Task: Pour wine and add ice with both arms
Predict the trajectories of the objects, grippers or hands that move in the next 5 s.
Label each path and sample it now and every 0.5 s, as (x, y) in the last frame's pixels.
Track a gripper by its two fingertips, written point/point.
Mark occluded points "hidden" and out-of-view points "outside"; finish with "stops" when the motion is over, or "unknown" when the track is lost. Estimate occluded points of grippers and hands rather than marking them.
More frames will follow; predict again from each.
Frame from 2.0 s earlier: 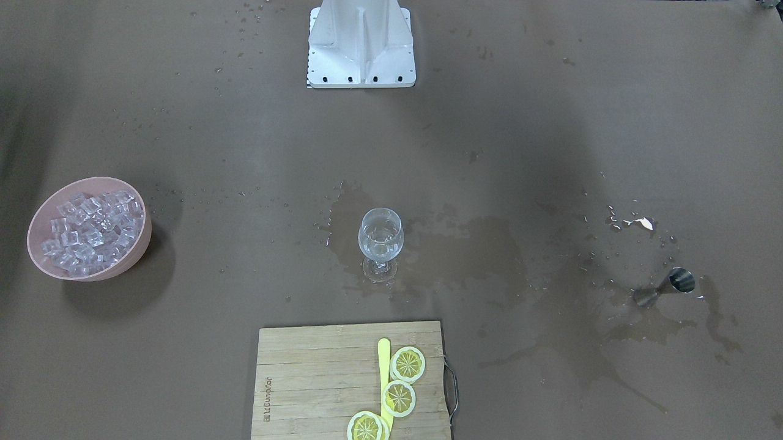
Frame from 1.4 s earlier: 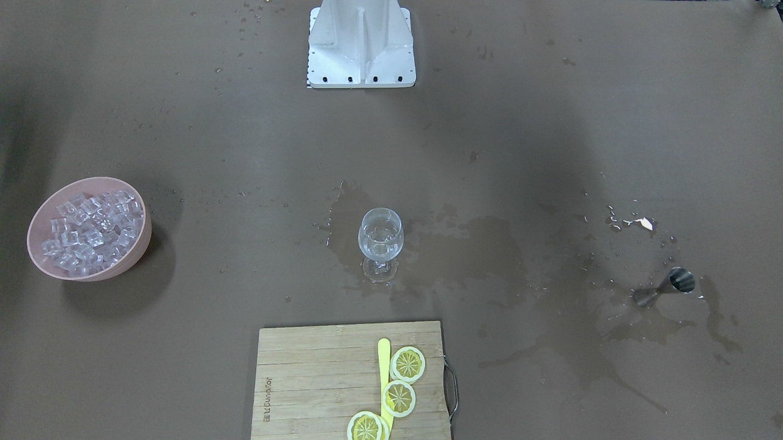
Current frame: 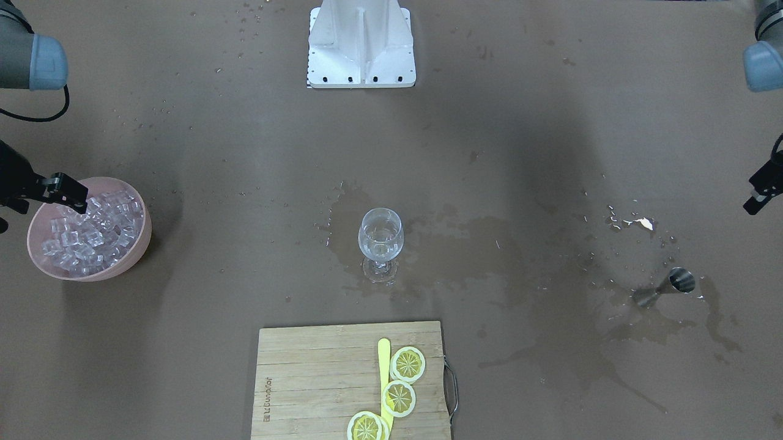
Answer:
robot's left gripper: outside/(750, 211) (749, 229)/(707, 220) (714, 238)/(671, 229) (703, 252)/(660, 246) (697, 264)/(653, 257) (689, 270)/(645, 264) (689, 274)/(646, 268) (687, 278)/(643, 272) (669, 282)/(627, 277) (665, 286)/(623, 280) (671, 290)/(629, 285)
robot's right gripper: (83, 209)/(29, 208) (93, 211)/(42, 210) (106, 215)/(58, 215) (108, 223)/(64, 223) (109, 237)/(75, 236) (102, 242)/(74, 242) (105, 240)/(73, 239) (112, 237)/(83, 235) (104, 235)/(90, 234) stops

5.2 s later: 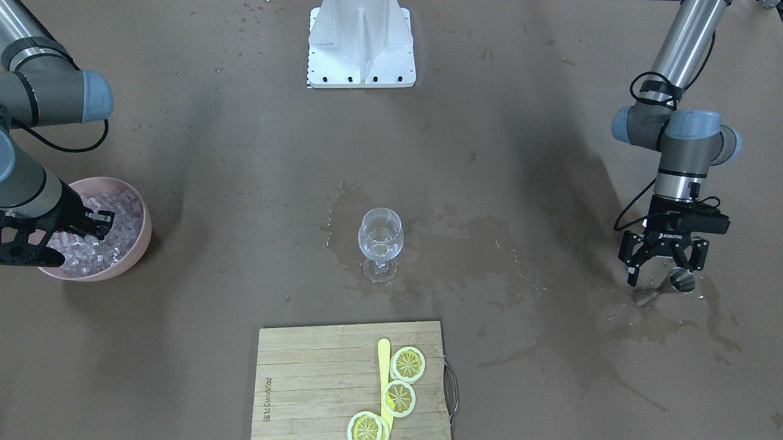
steel jigger: (664, 287) (664, 287) (664, 287) (664, 287) (664, 288) (664, 288) (664, 289) (664, 290) (660, 292) (640, 298) (620, 303)
clear ice cube: (97, 237) (90, 236) (83, 233) (77, 227) (71, 221) (63, 217) (57, 214) (54, 212) (52, 211) (57, 207) (62, 204)
robot's left gripper: (674, 291)/(632, 286) (677, 293)/(636, 290) (678, 298)/(644, 296) (678, 302)/(648, 300) (675, 305)/(649, 304) (671, 307)/(650, 306) (667, 308)/(653, 307) (665, 308)/(654, 307) (664, 308)/(652, 308) (652, 317)/(640, 315) (629, 330)/(617, 329)
robot's right gripper: (102, 235)/(90, 234) (94, 235)/(82, 234) (88, 230)/(76, 229) (86, 222)/(73, 222) (85, 218)/(71, 218) (74, 214)/(60, 215) (68, 208)/(55, 209) (64, 207)/(50, 209) (65, 206)/(51, 207) (70, 202)/(56, 204) (73, 200)/(59, 201)

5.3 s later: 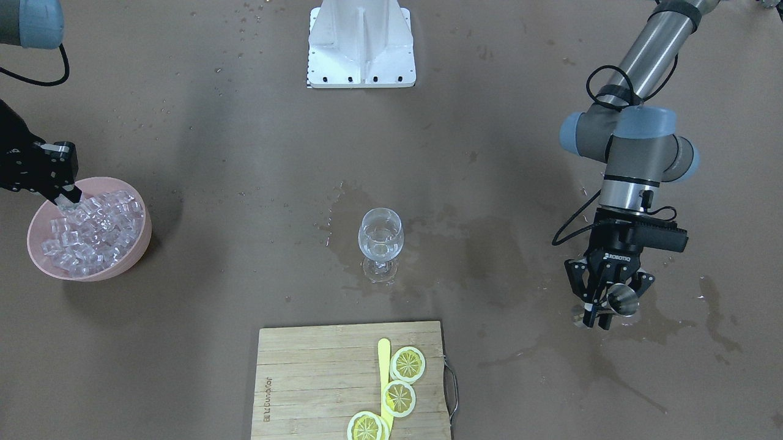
steel jigger: (607, 307) (547, 285) (497, 266) (474, 254) (452, 242) (437, 234) (434, 233) (431, 232) (428, 230) stops
robot's left gripper: (603, 329)/(590, 327) (531, 311)/(518, 307) (489, 284)/(476, 281) (476, 274)/(463, 270) (446, 264)/(433, 260) (444, 262)/(432, 258) (447, 261)/(436, 258) (440, 259)/(430, 256) (433, 252)/(424, 250) stops

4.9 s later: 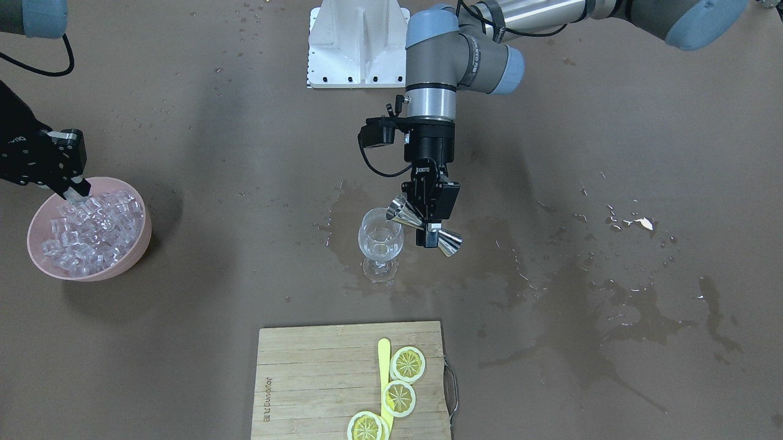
steel jigger: (423, 226) (425, 227) (426, 228) (427, 229) (432, 230) (433, 230) (435, 231) (434, 229) (428, 222) (422, 216) (444, 220)
clear ice cube: (73, 196) (77, 196) (80, 196) (84, 196) (90, 196) (95, 197) (102, 204) (121, 212) (149, 221) (177, 229) (216, 232)
robot's left gripper: (430, 249)/(424, 247) (430, 249)/(424, 248) (430, 250)/(425, 248) (434, 252)/(430, 251) (439, 254)/(435, 252) (440, 253)/(437, 252) (441, 254)/(440, 253) (441, 253)/(440, 252) (432, 250)/(432, 249) (424, 243)/(425, 243) (441, 239)/(439, 239)
robot's right gripper: (87, 191)/(72, 193) (88, 191)/(73, 194) (91, 191)/(76, 194) (98, 190)/(83, 194) (105, 191)/(90, 194) (107, 193)/(93, 196) (115, 201)/(100, 205) (128, 209)/(113, 213) (147, 217)/(132, 221) (187, 227)/(172, 231) (216, 231)/(201, 234)

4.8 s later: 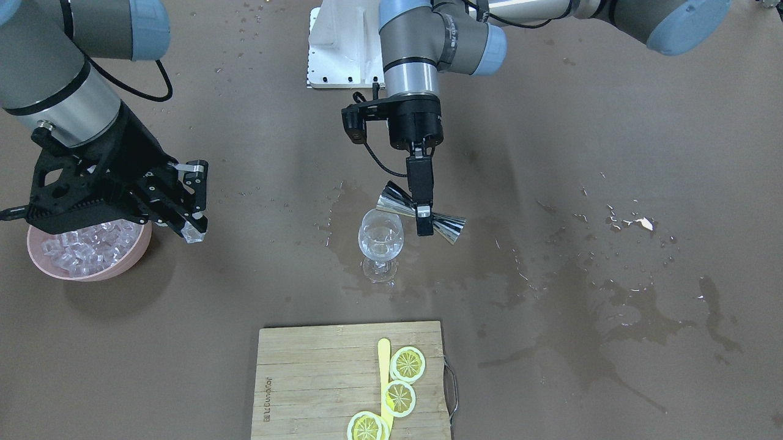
steel jigger: (420, 213) (469, 228) (521, 240) (578, 243) (619, 249) (647, 258) (674, 266) (685, 270) stops
clear ice cube: (192, 233) (242, 230) (291, 225) (339, 215) hidden hidden hidden hidden hidden (380, 237) (380, 237)
robot's left gripper: (427, 236)/(427, 237) (466, 250)/(462, 250) (530, 264)/(522, 263) (589, 271)/(577, 268) (633, 272)/(618, 268) (657, 279)/(643, 276) (675, 288)/(662, 287) (679, 290)/(667, 288) (685, 294)/(674, 293) stops
robot's right gripper: (203, 228)/(188, 232) (241, 234)/(226, 236) (306, 219)/(292, 221) (359, 206)/(346, 207) (372, 212)/(359, 213) (372, 224)/(358, 225) (379, 221)/(365, 222) (384, 218)/(371, 219) (398, 214)/(362, 218) (391, 223)/(332, 228) (260, 263)/(194, 275)

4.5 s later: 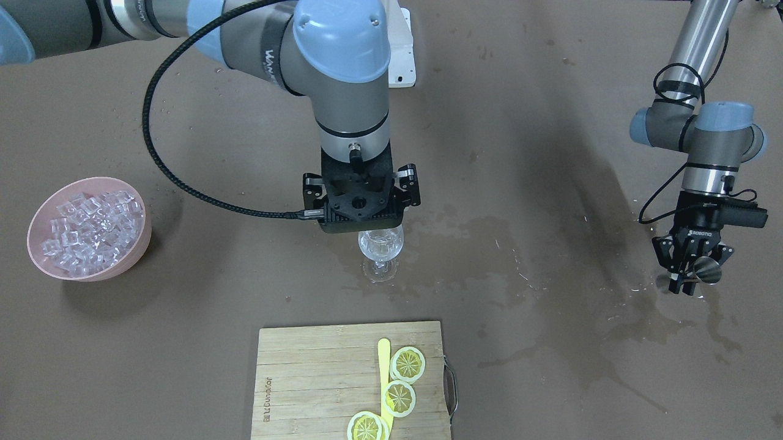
steel jigger: (690, 275) (687, 275) (683, 275) (680, 276) (676, 278) stops
robot's left gripper: (686, 295)/(675, 294) (685, 295)/(673, 294) (679, 294)/(668, 293) (679, 294)/(666, 293) (681, 294)/(664, 292) (683, 294)/(663, 292) (689, 292)/(657, 287) (695, 271)/(650, 263) (737, 247)/(692, 240) outside/(757, 225) outside
robot's right gripper: (394, 221)/(335, 226) (272, 261)/(207, 272) (70, 270)/outside outside outside outside outside outside outside outside outside

